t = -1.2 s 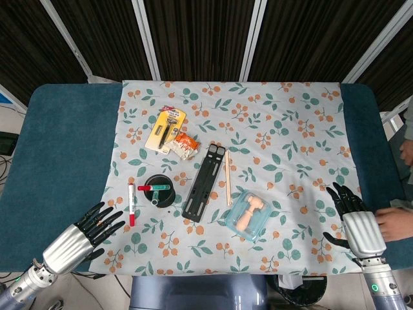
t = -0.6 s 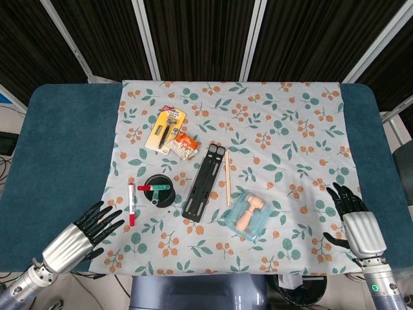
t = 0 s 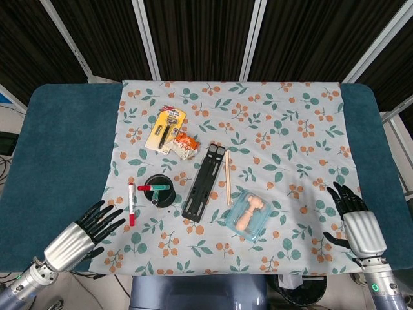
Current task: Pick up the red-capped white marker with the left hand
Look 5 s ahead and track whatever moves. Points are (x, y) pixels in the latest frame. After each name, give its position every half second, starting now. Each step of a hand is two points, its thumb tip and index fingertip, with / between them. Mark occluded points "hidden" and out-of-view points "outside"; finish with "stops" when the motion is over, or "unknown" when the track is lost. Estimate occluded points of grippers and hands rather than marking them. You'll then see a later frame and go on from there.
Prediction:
red-capped white marker: (132, 205) (132, 205) (132, 205) (132, 205) (132, 205) (130, 205) (126, 207) (122, 204) (125, 197) (141, 188) (164, 183)
left robot hand: (104, 248)/(125, 220) (111, 232)/(128, 212) (120, 218)/(134, 206) (125, 212)/(141, 202) (128, 211)/(144, 202) (130, 211)/(143, 204) (129, 212)/(140, 206) (127, 209)/(135, 201) (130, 203)/(134, 194) (144, 194)/(145, 185) (164, 189)/(165, 179)

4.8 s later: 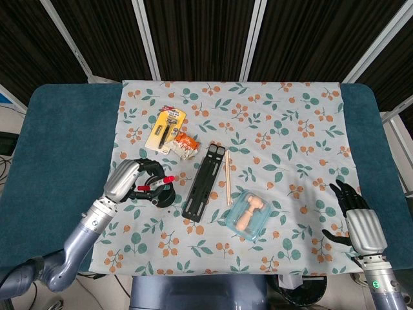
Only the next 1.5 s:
red-capped white marker: (161, 182) (168, 183) (168, 189) (161, 196)
left robot hand: (163, 187)/(162, 178) (166, 192)/(169, 181) (165, 197)/(170, 176) (154, 191)/(161, 161)

